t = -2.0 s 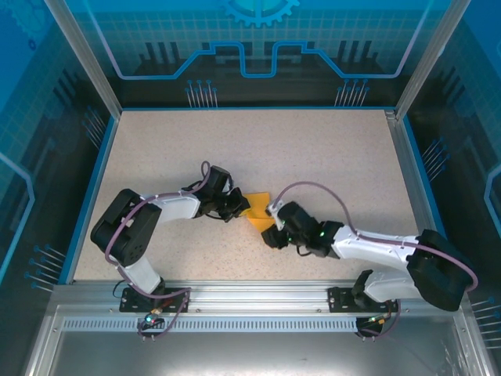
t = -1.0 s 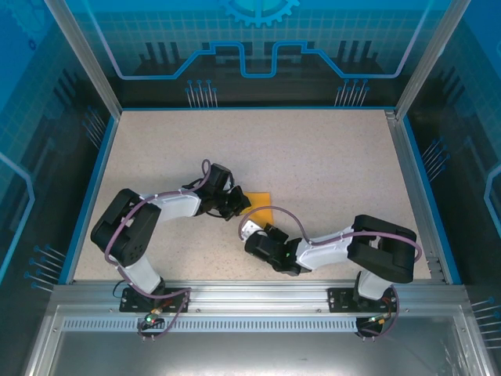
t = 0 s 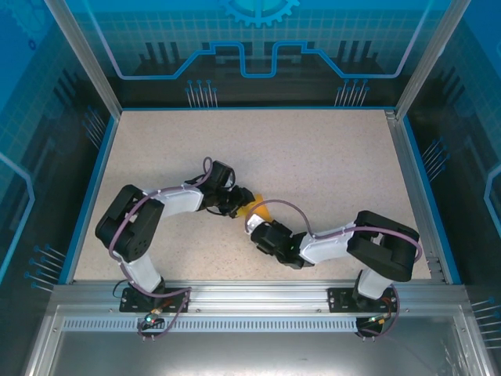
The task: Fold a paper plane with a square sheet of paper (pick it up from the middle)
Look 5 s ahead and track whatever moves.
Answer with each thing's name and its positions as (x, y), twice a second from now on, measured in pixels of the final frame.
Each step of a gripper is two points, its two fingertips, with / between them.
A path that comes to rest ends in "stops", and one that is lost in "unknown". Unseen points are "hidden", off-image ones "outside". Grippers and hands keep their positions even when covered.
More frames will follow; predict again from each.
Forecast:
robot's left gripper: (245, 210)/(253, 203) (239, 211)/(249, 202) (240, 214)/(251, 205) (247, 207)/(249, 206) (244, 208)/(245, 208) (242, 209)/(246, 206) (224, 205)/(234, 197) (221, 211)/(233, 202) (233, 212)/(245, 203) (238, 210)/(239, 210) (238, 210)/(238, 210)
robot's right gripper: (266, 229)/(267, 228) (268, 227)/(269, 227) (268, 227)/(268, 226) (266, 229)/(268, 227) (267, 231)/(269, 228) (268, 229)/(268, 229) (265, 227)/(265, 227) (263, 229)/(263, 229) (264, 232)/(264, 232) (261, 233)/(262, 232) (256, 230)/(257, 229)

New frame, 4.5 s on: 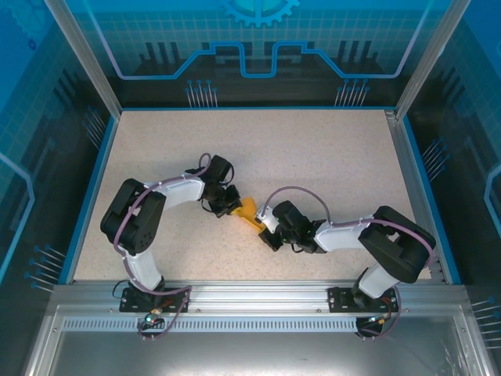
robot's left gripper: (238, 210)/(239, 210) (238, 210)/(238, 210) (230, 210)/(238, 204) (222, 208)/(231, 201) (223, 211)/(231, 204) (228, 211)/(236, 205) (240, 218)/(248, 213) (242, 215)/(250, 210) stops

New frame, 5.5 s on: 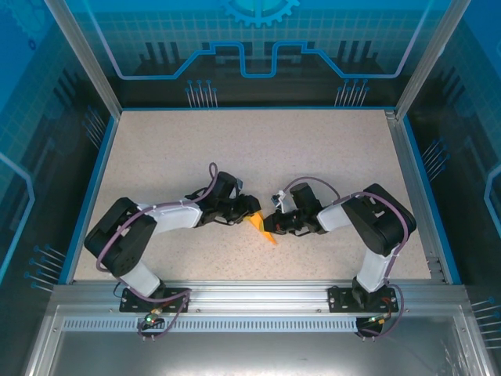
robot's right gripper: (261, 229)/(261, 229) (261, 229)/(261, 229) (263, 229)/(264, 229) (266, 234)/(267, 234) (269, 237)/(270, 237) (271, 240)/(271, 240) (275, 243)/(276, 243) (275, 244)/(277, 244) (278, 246)/(279, 246) (281, 243)/(283, 243) (264, 233)/(264, 233)

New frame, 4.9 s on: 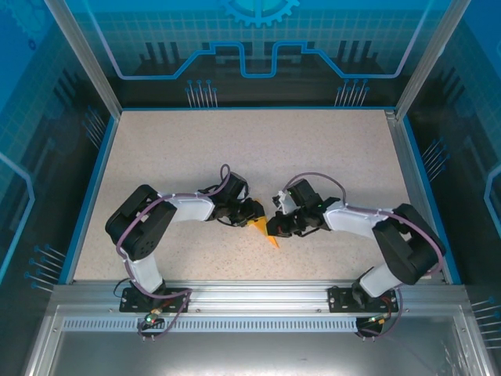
robot's left gripper: (256, 220)/(263, 216) (256, 220)/(262, 216) (256, 220)/(262, 216) (256, 220)/(262, 216) (256, 219)/(263, 216) (254, 205)/(264, 201) (253, 212)/(263, 208) (251, 212)/(260, 209) (237, 203)/(245, 199) (237, 190)/(246, 186) (254, 215)/(261, 212)
robot's right gripper: (266, 233)/(266, 233) (266, 238)/(266, 238) (275, 244)/(276, 244) (272, 232)/(274, 232) (265, 232)/(265, 232) stops

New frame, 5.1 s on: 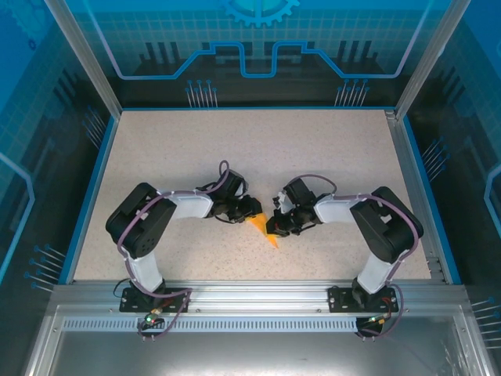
robot's left gripper: (254, 216)/(260, 213) (254, 216)/(261, 212) (255, 216)/(261, 213) (255, 215)/(261, 212) (254, 215)/(261, 212) (254, 215)/(261, 212) (248, 211)/(264, 204) (245, 214)/(266, 206) (234, 227)/(247, 222) stops
robot's right gripper: (266, 233)/(266, 233) (266, 239)/(266, 239) (275, 246)/(275, 246) (288, 246)/(291, 247) (296, 231)/(301, 233) (305, 223)/(312, 227) (298, 219)/(307, 223) (288, 220)/(297, 223) (272, 222)/(280, 223) (264, 220)/(272, 220) (260, 221)/(267, 221)

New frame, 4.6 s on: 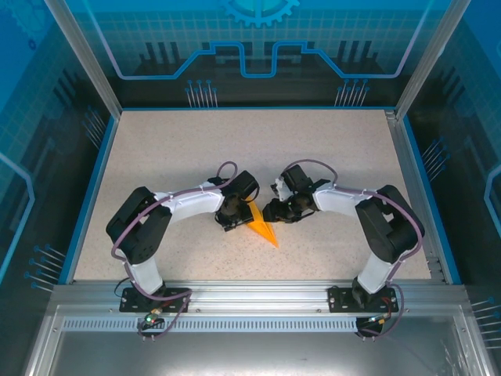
orange folded paper: (255, 219) (254, 221) (254, 222) (254, 222) (254, 222) (254, 222) (256, 211) (265, 196) (273, 197) stops
robot's left gripper: (234, 227)/(246, 222) (233, 227)/(245, 223) (231, 230)/(242, 226) (231, 229)/(242, 225) (229, 229)/(240, 225) (228, 229)/(239, 224) (221, 224)/(233, 218) (204, 221)/(216, 214) (201, 225)/(214, 216) (202, 224)/(215, 216) (192, 214)/(211, 205)
robot's right gripper: (264, 220)/(272, 221) (259, 221)/(266, 221) (262, 217)/(272, 217) (257, 223)/(268, 223) (255, 233)/(265, 231) (256, 232)/(264, 229) (259, 230)/(261, 229) (269, 195)/(269, 195) (274, 206)/(276, 206) (270, 208)/(277, 207) (268, 183)/(286, 183)

